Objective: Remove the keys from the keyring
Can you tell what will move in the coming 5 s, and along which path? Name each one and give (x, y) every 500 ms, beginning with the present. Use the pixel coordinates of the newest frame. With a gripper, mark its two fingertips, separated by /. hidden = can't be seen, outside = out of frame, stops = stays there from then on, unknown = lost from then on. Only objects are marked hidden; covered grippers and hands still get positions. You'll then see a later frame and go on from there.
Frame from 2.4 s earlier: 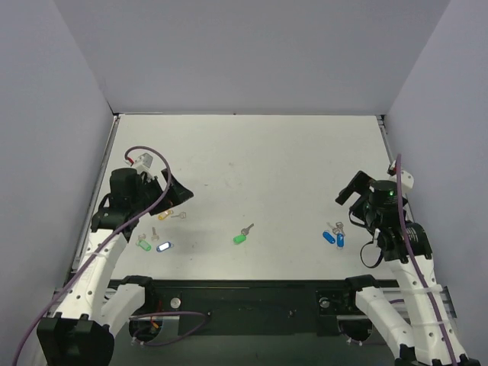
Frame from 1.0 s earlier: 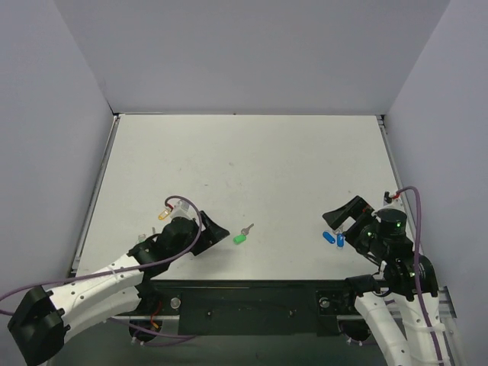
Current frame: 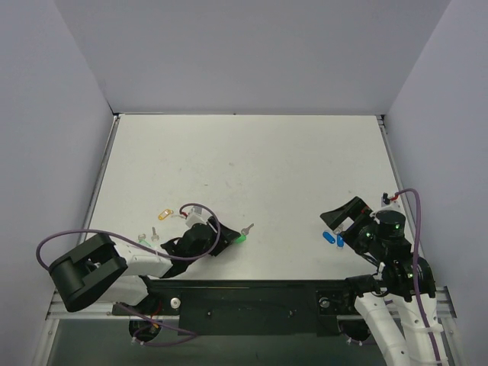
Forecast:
keyring with key and green tag: (242, 235) (242, 235) (243, 234) (243, 231) (240, 224) (236, 214) (232, 209) (225, 212) (233, 211) (235, 208) (239, 199)
robot's left gripper: (231, 240)/(239, 233) (235, 240)/(242, 234) (239, 239)/(242, 235) (242, 237)/(242, 237) (240, 221)/(240, 221) (233, 212)/(233, 212) (224, 209)/(224, 209) (217, 209)/(217, 209) (226, 208)/(226, 208) (230, 205)/(230, 205) (235, 196)/(235, 196)
robot's right gripper: (322, 216)/(341, 233) (322, 216)/(340, 233) (321, 217)/(340, 233) (318, 218)/(336, 234) (310, 211)/(323, 226) (296, 193)/(301, 203) (238, 205)/(251, 208) (227, 197)/(241, 200) (220, 191)/(226, 195) (226, 177)/(212, 186) (236, 175)/(214, 185)

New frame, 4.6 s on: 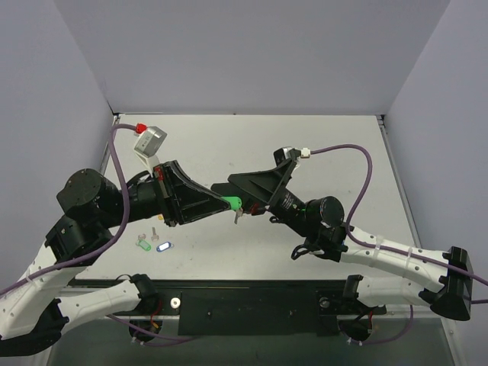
keyring with key and green tag: (234, 207) (240, 197) (232, 194) (223, 191) (219, 196) (222, 197) (220, 197) (216, 197) (211, 199) (203, 201) (200, 206)
robot's left gripper: (229, 203)/(229, 203) (234, 193)/(234, 193) (226, 186)/(226, 186) (218, 187)/(218, 187) (216, 194)/(216, 194) (220, 191)/(220, 191) (218, 192)/(218, 192) (213, 194)/(213, 194) (204, 195)/(204, 195) (194, 199)/(194, 199) (188, 199)/(188, 199)
robot's right gripper: (229, 176)/(213, 185) (236, 176)/(213, 186) (235, 177)/(215, 185) (229, 181)/(212, 188) (223, 181)/(205, 189) (215, 181)/(196, 190) (215, 181)/(196, 190) (217, 182)/(197, 190) (215, 184)/(200, 191) (211, 188)/(200, 193) (206, 191)/(201, 194)

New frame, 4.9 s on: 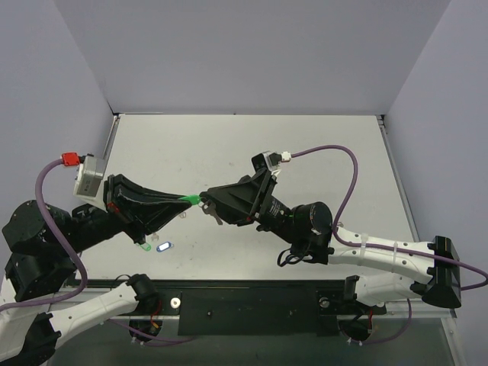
keyring with key and green tag: (201, 205) (197, 204) (194, 201) (190, 199) (203, 225) (217, 255) (228, 271) (239, 254) (244, 245) (235, 247) (226, 253)
robot's left gripper: (189, 199)/(189, 199) (186, 195)/(186, 195) (183, 190)/(183, 190) (181, 194)/(181, 194) (177, 198)/(178, 200) (156, 207)/(159, 230) (195, 233)/(192, 250) (203, 232)/(197, 243) (203, 219)/(205, 223) (212, 229)/(208, 237) (211, 233)/(206, 242)
robot's right gripper: (207, 191)/(200, 194) (204, 192)/(199, 194) (198, 200)/(193, 203) (196, 201)/(193, 202) (193, 205)/(192, 206) (215, 243)/(215, 243) (223, 274)/(224, 273) (237, 253)/(237, 252) (247, 238)/(248, 237) (228, 248)/(229, 247) (221, 254)/(222, 253)

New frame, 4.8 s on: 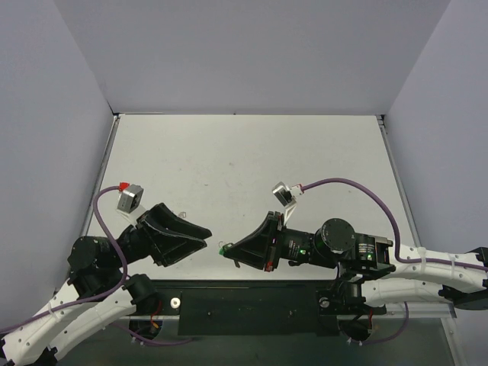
keyring with key and green tag: (227, 252) (223, 254) (219, 257) (217, 257) (216, 256) (216, 255) (217, 252) stops
robot's left gripper: (210, 231)/(206, 240) (211, 236)/(206, 244) (212, 237)/(208, 243) (212, 239)/(209, 244) (212, 239)/(210, 244) (212, 242)/(212, 242) (211, 238)/(211, 238) (210, 237)/(210, 237) stops
robot's right gripper: (224, 252)/(225, 251) (219, 255)/(220, 253) (215, 255)/(216, 254) (215, 255)/(215, 254) (213, 255)/(213, 254) (212, 256)/(214, 254) (212, 252)/(216, 246) (213, 245)/(217, 241) stops

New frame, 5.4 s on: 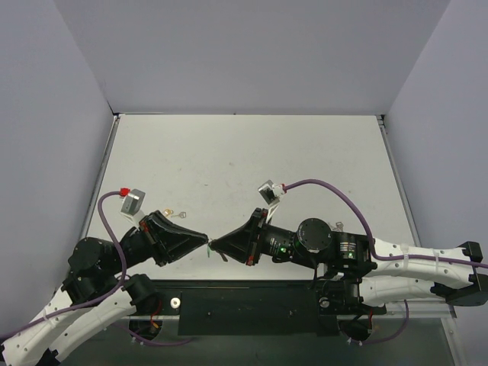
keyring with key and green tag: (213, 249) (213, 249) (211, 247) (207, 245) (204, 244) (204, 245) (208, 251) (218, 259) (229, 259) (227, 254) (223, 248)
robot's left gripper: (207, 236)/(206, 237) (194, 228)/(189, 238) (193, 223)/(187, 231) (199, 224)/(195, 230) (202, 225)/(199, 228) (200, 227)/(200, 227) (205, 236)/(205, 236) (216, 250)/(216, 250) (208, 232)/(205, 247) (196, 217)/(191, 225) (211, 223)/(210, 227)
robot's right gripper: (212, 242)/(213, 241) (212, 243)/(213, 242) (209, 240)/(209, 239) (207, 239)/(208, 238) (202, 237)/(202, 236) (201, 236)/(202, 235) (205, 242)/(206, 241) (215, 256)/(215, 255) (230, 259)/(230, 258) (227, 250)/(227, 249) (225, 239)/(225, 238)

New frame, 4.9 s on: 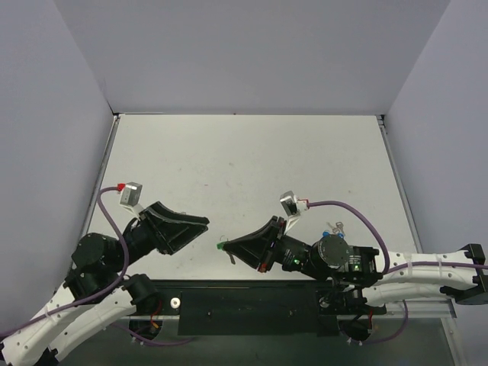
keyring with key and green tag: (224, 249) (217, 246) (212, 250) (212, 248) (213, 250) (218, 255) (222, 258) (223, 256) (220, 254) stops
robot's left gripper: (207, 219)/(206, 224) (208, 227)/(207, 232) (209, 229)/(208, 234) (211, 232)/(211, 234) (212, 234)/(212, 234) (220, 241)/(220, 241) (224, 250)/(224, 250) (211, 232)/(213, 246) (210, 231)/(209, 239) (211, 233)/(210, 239) (213, 237)/(212, 240)
robot's right gripper: (225, 243)/(225, 242) (217, 241)/(218, 240) (210, 245)/(211, 245) (211, 244)/(211, 243) (212, 243)/(213, 242) (217, 248)/(218, 248) (221, 257)/(221, 256) (222, 253)/(223, 252) (219, 252)/(219, 251) stops

